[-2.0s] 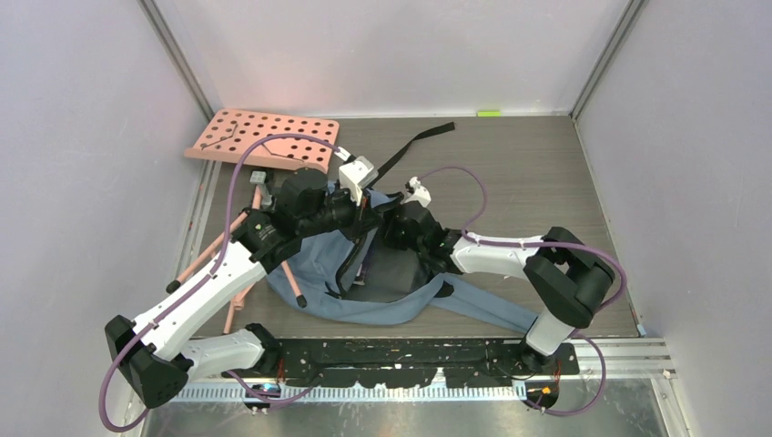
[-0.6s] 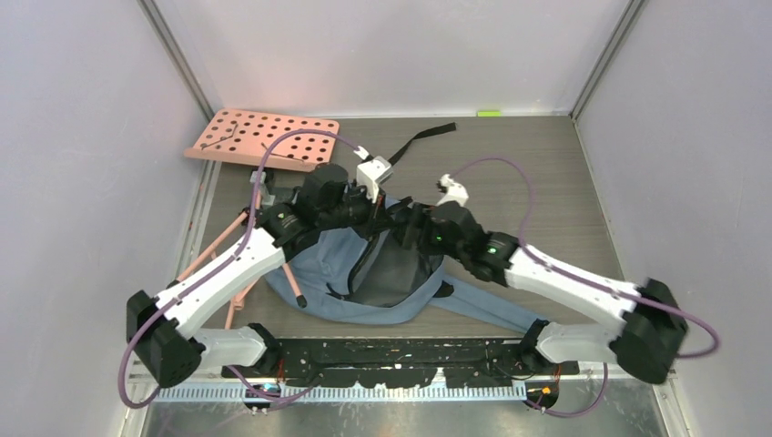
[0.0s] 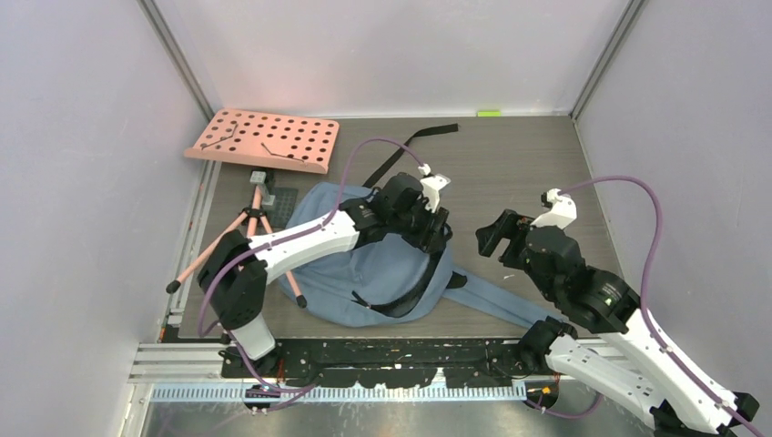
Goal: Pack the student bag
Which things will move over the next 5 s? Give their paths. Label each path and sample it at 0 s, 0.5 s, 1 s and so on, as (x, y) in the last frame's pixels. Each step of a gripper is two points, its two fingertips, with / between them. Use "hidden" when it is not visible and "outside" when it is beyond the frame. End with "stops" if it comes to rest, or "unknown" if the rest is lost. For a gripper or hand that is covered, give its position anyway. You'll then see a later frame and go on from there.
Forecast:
robot's left gripper: (432, 236)/(445, 245) (383, 221)/(413, 242) (341, 250)/(374, 262) (321, 252)/(356, 257) (310, 248)/(345, 248) (310, 247)/(345, 248) (321, 252)/(350, 255) (345, 262)/(371, 269) (354, 265)/(355, 266) (343, 258)/(345, 258) (339, 250)/(354, 258)
robot's right gripper: (477, 232)/(509, 239) (439, 249)/(463, 246) (377, 293)/(397, 281) (360, 299)/(374, 290) (351, 304)/(364, 295) (357, 302)/(361, 300) (362, 298)/(362, 298) (377, 291)/(377, 291) (387, 285)/(387, 285) (429, 272)/(429, 272) (446, 260)/(446, 260)

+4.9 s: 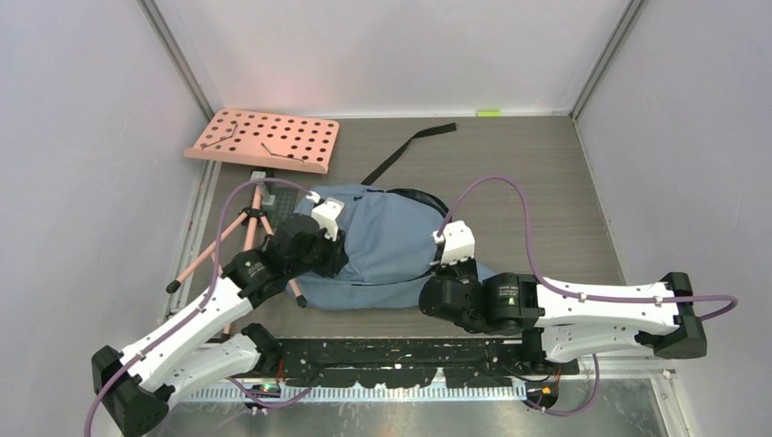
robot's left gripper: (339, 254)/(347, 257) (395, 265)/(408, 289) (405, 262)/(421, 288) (411, 268)/(419, 281) (412, 279)/(413, 280) (400, 291)/(400, 292) (400, 292)/(400, 293) (400, 292)/(400, 293) (400, 293)/(400, 294) (403, 290)/(404, 291) (405, 288)/(405, 289)
robot's right gripper: (445, 261)/(445, 261) (443, 249)/(443, 249) (440, 248)/(440, 248) (440, 249)/(440, 249) (449, 238)/(449, 238) (449, 232)/(450, 232) (428, 263)/(443, 262) (425, 269)/(434, 269) (431, 269)/(431, 269) (440, 267)/(440, 267) (447, 258)/(447, 258)

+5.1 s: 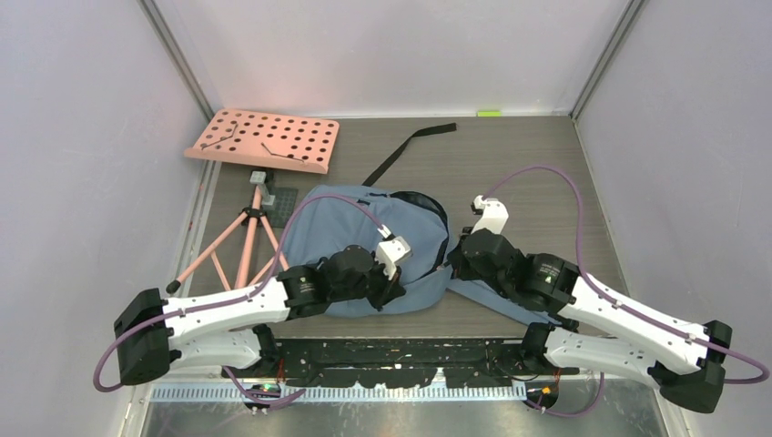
robot's left gripper: (403, 290)/(404, 291) (399, 292)/(400, 293) (390, 300)/(391, 301) (378, 299)/(393, 314) (414, 256)/(438, 277) (428, 261)/(429, 262) (429, 280)/(430, 281) (419, 281)/(440, 306) (440, 263)/(451, 275) (442, 271)/(443, 272) (441, 284)/(442, 285)
robot's right gripper: (452, 255)/(452, 255) (457, 247)/(457, 247) (454, 229)/(454, 229) (449, 226)/(449, 226) (451, 226)/(451, 226) (455, 229)/(455, 229) (453, 239)/(453, 239) (451, 239)/(451, 239) (449, 240)/(449, 240) (451, 242)/(451, 242) (457, 250)/(457, 250)

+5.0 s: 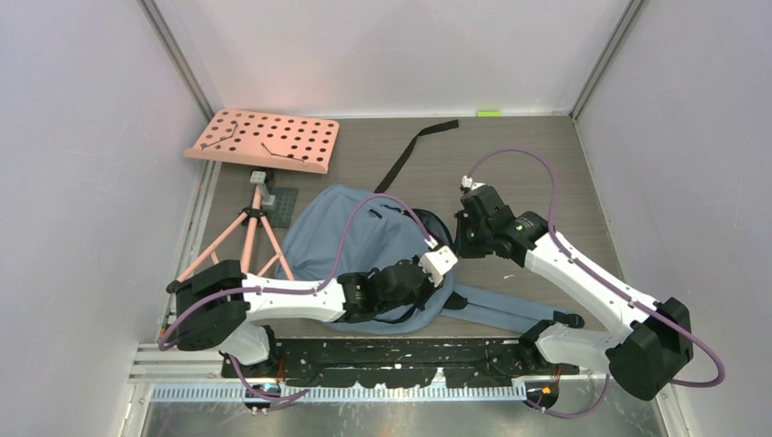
blue backpack: (374, 261) (374, 262) (378, 261) (381, 267) (382, 273) (396, 266) (417, 255) (417, 252) (417, 251) (417, 249) (415, 233)
robot's left gripper: (441, 285)/(442, 286) (439, 287)/(442, 291) (405, 270)/(425, 288) (397, 224)/(423, 240) (372, 224)/(404, 235) (415, 230)/(417, 231) (442, 210)/(455, 223) (373, 229)/(402, 234) (361, 270)/(391, 271) (357, 288)/(378, 287) (358, 260)/(359, 260)
robot's right gripper: (457, 250)/(457, 250) (455, 248)/(455, 248) (454, 231)/(454, 231) (450, 272)/(450, 272) (445, 284)/(445, 284) (445, 283)/(445, 283) (427, 285)/(427, 285) (427, 270)/(427, 270) (438, 265)/(438, 265) (443, 264)/(443, 264) (467, 257)/(467, 257)

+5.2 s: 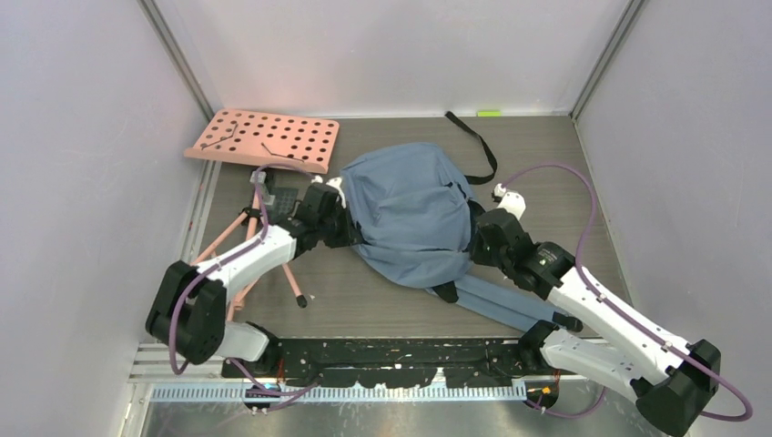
robot's left gripper: (358, 239)/(359, 239) (355, 211)/(380, 215) (420, 240)/(434, 261) (431, 261)/(440, 279) (431, 268)/(432, 269) (422, 269)/(422, 271) (409, 278)/(411, 281) (449, 258)/(462, 283) (446, 256)/(459, 280) (452, 265)/(453, 267) (447, 270)/(448, 271)
robot's right gripper: (472, 246)/(472, 246) (448, 240)/(448, 240) (449, 251)/(449, 251) (457, 259)/(457, 259) (468, 254)/(468, 254) (465, 245)/(465, 245) (474, 244)/(474, 244) (472, 249)/(472, 249) (473, 249)/(473, 249) (478, 239)/(478, 239) (485, 234)/(485, 234)

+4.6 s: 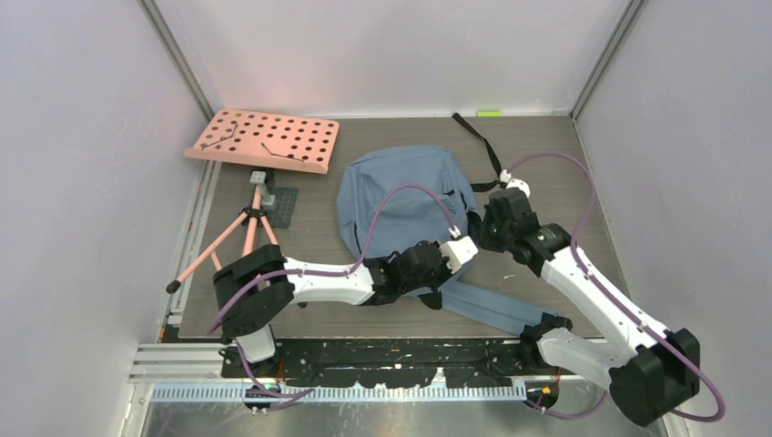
robot's left gripper: (453, 266)/(454, 268) (447, 270)/(448, 271) (448, 269)/(449, 271) (448, 271)/(450, 273) (449, 271)/(455, 279) (463, 239)/(481, 254) (465, 253)/(466, 254) (455, 270)/(456, 271) (451, 271)/(456, 276) (417, 235)/(446, 258) (281, 182)/(318, 180)
robot's right gripper: (479, 237)/(479, 237) (486, 233)/(486, 233) (485, 221)/(485, 221) (476, 212)/(476, 212) (476, 203)/(476, 203) (477, 203)/(477, 203) (478, 204)/(478, 204) (474, 207)/(474, 207) (469, 210)/(470, 210) (465, 185)/(494, 189) (518, 182)/(553, 195)

